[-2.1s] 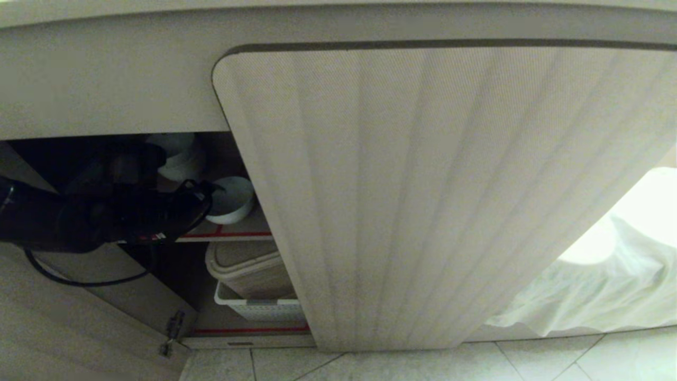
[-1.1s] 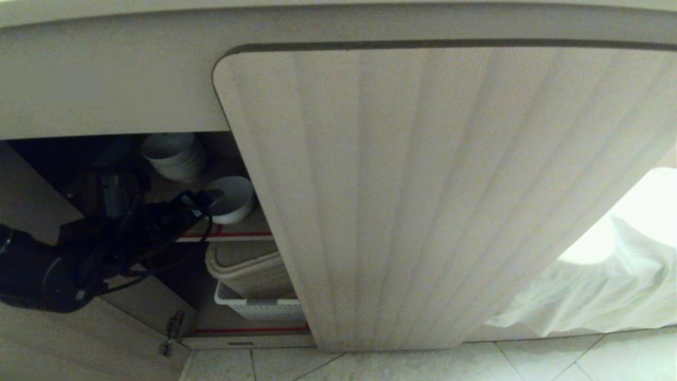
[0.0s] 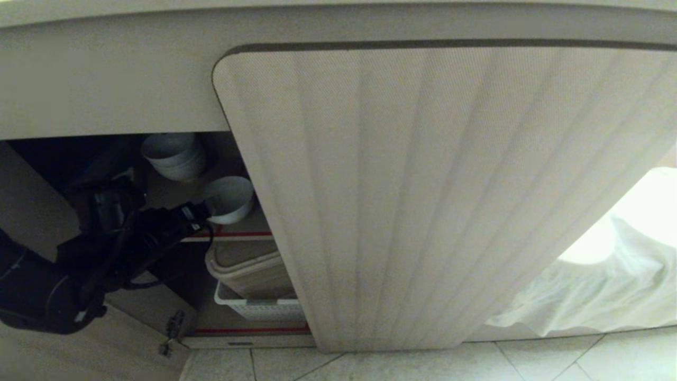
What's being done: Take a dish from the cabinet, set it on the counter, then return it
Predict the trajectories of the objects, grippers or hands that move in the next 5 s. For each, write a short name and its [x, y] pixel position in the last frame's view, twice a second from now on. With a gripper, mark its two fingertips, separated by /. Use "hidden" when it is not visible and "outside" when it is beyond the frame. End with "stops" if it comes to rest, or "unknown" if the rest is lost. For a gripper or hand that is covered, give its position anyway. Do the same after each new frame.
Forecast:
robot's left gripper: [168, 220]/[214, 199] [174, 217]/[208, 203] [189, 209]/[191, 208] [187, 211]/[188, 210] [180, 215]/[181, 215] [167, 231]/[168, 230] [145, 254]/[146, 253] [109, 281]/[111, 281] [70, 309]/[73, 308] [47, 358]/[49, 357] outside

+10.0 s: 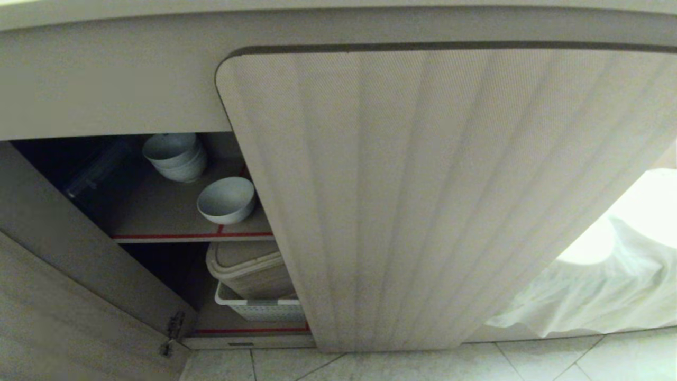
ribbed beige cabinet door: [58, 328] [61, 321] [68, 293] [74, 258] [82, 227] [89, 196] stops

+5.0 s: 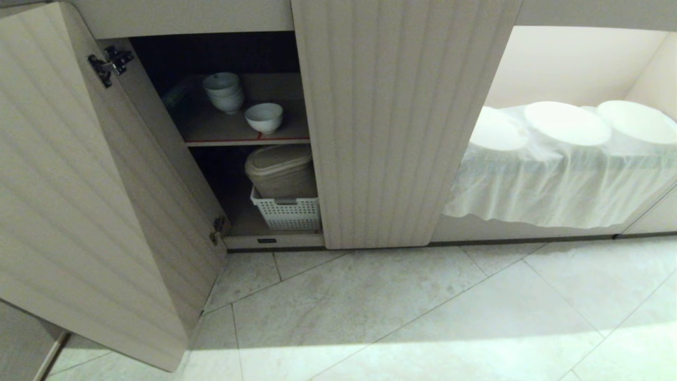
ribbed beige cabinet door: [90, 194] [90, 194] [89, 196] [102, 191] [125, 184] [144, 178] [151, 177] stops

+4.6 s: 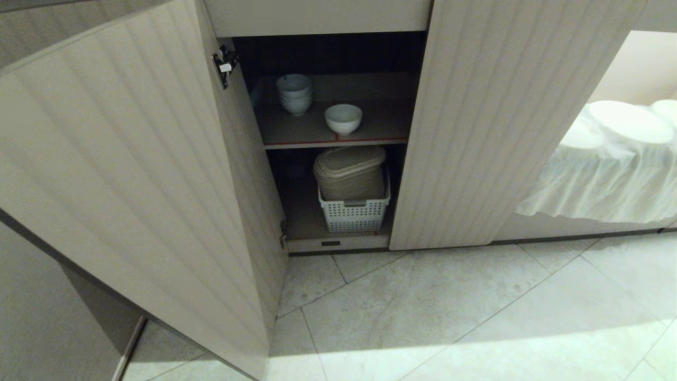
ribbed beige cabinet door: [152, 177] [152, 177] [152, 177] [152, 177] [152, 177] [152, 177] [152, 177] [153, 176] [153, 176] [159, 171] [169, 168]
robot's left gripper: outside outside [2, 345]/[4, 345] [11, 301]/[13, 301] [4, 253]/[6, 252] [25, 233]/[28, 233] [38, 224]/[39, 223] [55, 217]/[56, 217] [74, 216]/[75, 215] [93, 212]/[94, 211] [114, 217]/[115, 217]

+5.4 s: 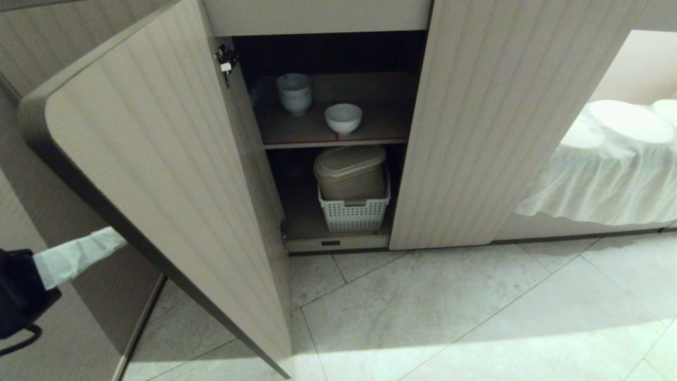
ribbed beige cabinet door: [184, 166] [194, 164] [204, 162] [224, 160] [249, 157] [279, 152] [304, 146] [323, 139] [327, 133] [329, 127] [327, 121]
robot's left gripper: [134, 223]/[134, 222] [158, 209]/[158, 209] [179, 199]/[179, 199] [210, 178]/[210, 177] [228, 168]/[229, 168] [264, 144]/[265, 144] [297, 124]/[297, 123] [324, 108]/[325, 107] [336, 99]/[337, 98] [341, 96]/[342, 96] [341, 84]/[342, 84]

